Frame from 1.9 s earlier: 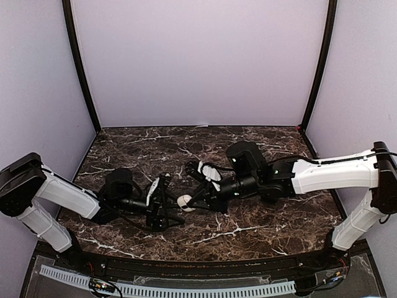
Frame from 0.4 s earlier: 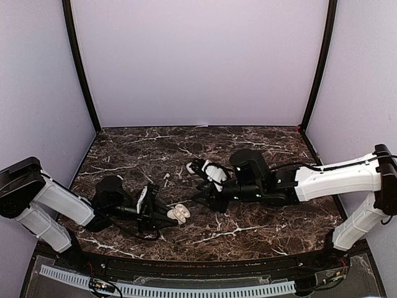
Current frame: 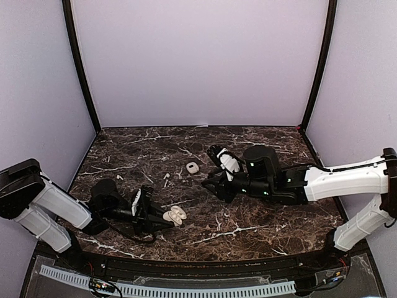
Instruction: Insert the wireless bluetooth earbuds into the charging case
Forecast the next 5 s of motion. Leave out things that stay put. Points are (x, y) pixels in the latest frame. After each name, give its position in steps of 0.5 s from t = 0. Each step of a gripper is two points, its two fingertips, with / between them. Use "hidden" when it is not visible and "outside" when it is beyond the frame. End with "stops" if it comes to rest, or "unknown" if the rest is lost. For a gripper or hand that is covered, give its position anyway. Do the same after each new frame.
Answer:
white charging case: (175, 215) (173, 213) (141, 169) (134, 168) (131, 168) (132, 172) (136, 179) (143, 189) (146, 190) (149, 191) (151, 192)
robot's left gripper: (174, 218)/(173, 225) (173, 215)/(172, 221) (141, 174)/(144, 177) (134, 174)/(137, 175) (131, 174)/(134, 176) (131, 177)/(134, 179) (135, 182)/(138, 184) (144, 195)/(145, 197) (157, 201)/(158, 204) (160, 201)/(160, 204) (162, 202)/(162, 206)
robot's right gripper: (203, 183)/(210, 175) (192, 199)/(198, 185) (177, 191)/(187, 183) (164, 185)/(179, 179) (158, 179)/(172, 174) (163, 177)/(170, 174) (194, 191)/(197, 190) (215, 204)/(220, 201) (215, 195)/(222, 191) (222, 198)/(231, 197) (221, 197)/(231, 197)

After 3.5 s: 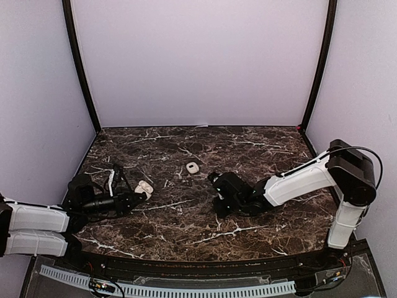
white charging case: (144, 189) (146, 190) (149, 191) (151, 192) (154, 193) (156, 194) (159, 195) (161, 196) (163, 197) stops
robot's left gripper: (144, 195)/(145, 197) (157, 201)/(158, 204) (160, 201)/(160, 204) (162, 202)/(162, 206) stops
robot's right gripper: (215, 204)/(220, 201) (215, 195)/(222, 191) (222, 198)/(231, 197) (221, 197)/(231, 197) (218, 197)/(227, 198) (219, 201)/(227, 202) (216, 203)/(223, 203) (215, 205)/(222, 205) (216, 205)/(222, 205) (216, 205)/(221, 205) (216, 198)/(218, 198)

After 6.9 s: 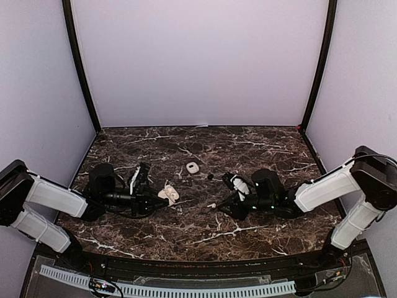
white charging case: (169, 195) (169, 198) (170, 200) (171, 203) (171, 204) (172, 203) (172, 202) (172, 202) (174, 203) (176, 204) (178, 204)
robot's left gripper: (167, 199)/(167, 203) (169, 201)/(168, 205) (169, 204)/(168, 207) (170, 208)/(168, 211) (170, 208)/(168, 211) (171, 207)/(169, 210) (171, 207)/(169, 210) (171, 207)/(169, 210) (172, 208)/(170, 211) (173, 212)/(171, 215) (174, 218)/(170, 221)
robot's right gripper: (218, 208)/(223, 202) (217, 219)/(222, 212) (214, 210)/(220, 203) (211, 210)/(214, 206) (212, 212)/(214, 209) (208, 211)/(212, 204) (204, 209)/(209, 203) (204, 207)/(206, 203) (208, 216)/(209, 212) (205, 214)/(206, 210) (199, 212)/(200, 207)

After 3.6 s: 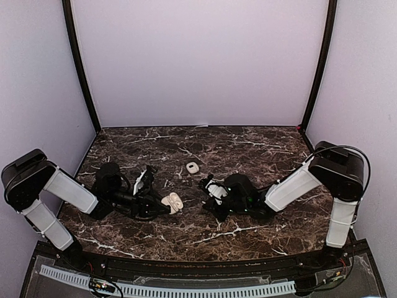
white charging case: (172, 202) (175, 203) (177, 204) (179, 204) (181, 205) (183, 206) (185, 207) (187, 207) (189, 208) (191, 209) (192, 213)
robot's left gripper: (171, 207)/(169, 210) (172, 208)/(170, 212) (174, 212)/(172, 215) (174, 220)/(170, 222) (179, 212)/(175, 215) (188, 201)/(185, 205) (188, 203)/(186, 207) (190, 206)/(187, 210) (190, 206)/(187, 211) (191, 209)/(187, 214) (190, 213)/(187, 218)
robot's right gripper: (204, 207)/(206, 203) (208, 217)/(210, 214) (204, 212)/(205, 208) (198, 212)/(199, 208) (196, 216)/(197, 212) (207, 213)/(208, 208) (204, 216)/(205, 211) (203, 212)/(204, 208) (199, 211)/(200, 206) (196, 209)/(196, 205) (195, 210)/(196, 206)

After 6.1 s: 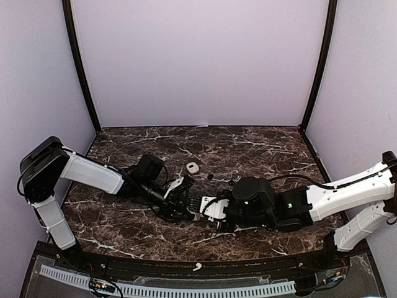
white charging case: (196, 212) (178, 188) (174, 187) (170, 186) (168, 185) (169, 188) (174, 202) (177, 212) (181, 217) (187, 214) (195, 209)
white earbud: (197, 267) (197, 267) (197, 266) (196, 266) (196, 265) (198, 261) (200, 247) (200, 237) (197, 227) (198, 220) (199, 212)
robot's left gripper: (193, 213)/(192, 218) (176, 191)/(176, 196) (167, 189)/(168, 193) (167, 189)/(168, 193) (167, 189)/(168, 193) (167, 190)/(168, 194) (174, 199)/(173, 205) (176, 215)/(174, 222) (181, 217)/(179, 225) (187, 212)/(185, 220) (195, 208)/(194, 216)
robot's right gripper: (199, 210)/(199, 208) (209, 244)/(210, 235) (207, 268)/(207, 257) (199, 269)/(199, 258) (196, 269)/(196, 263) (199, 265)/(199, 260) (201, 250)/(202, 246) (204, 242)/(204, 238) (200, 229)/(201, 225) (202, 223)/(204, 220) (203, 216)/(204, 215)

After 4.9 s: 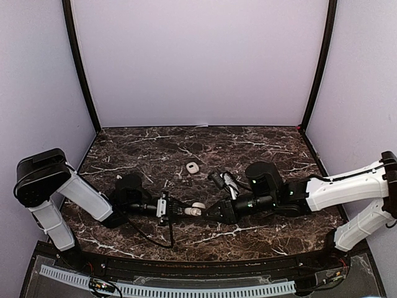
white charging case: (195, 209) (198, 207) (198, 206) (198, 206) (198, 207) (198, 207) (198, 207) (199, 207) (200, 207) (201, 204) (194, 199)
white earbud: (199, 212) (200, 210) (201, 208) (200, 208) (200, 209) (199, 210) (198, 209) (199, 210) (200, 210) (200, 207) (194, 202)
robot's left gripper: (194, 208)/(193, 216) (196, 206)/(196, 213) (197, 204)/(197, 212) (197, 205)/(197, 213) (197, 205)/(197, 213) (197, 207)/(197, 214) (197, 206)/(197, 214) (198, 206)/(198, 214) (200, 207)/(200, 214) (202, 205)/(203, 212) (196, 202)/(197, 210)
robot's right gripper: (203, 215)/(205, 214) (201, 216)/(203, 215) (205, 212)/(207, 211) (204, 209)/(206, 209) (203, 210)/(204, 209) (202, 210)/(204, 209) (201, 210)/(203, 209) (200, 210)/(202, 210) (200, 210)/(202, 210) (202, 207)/(206, 205) (208, 202)/(212, 200)

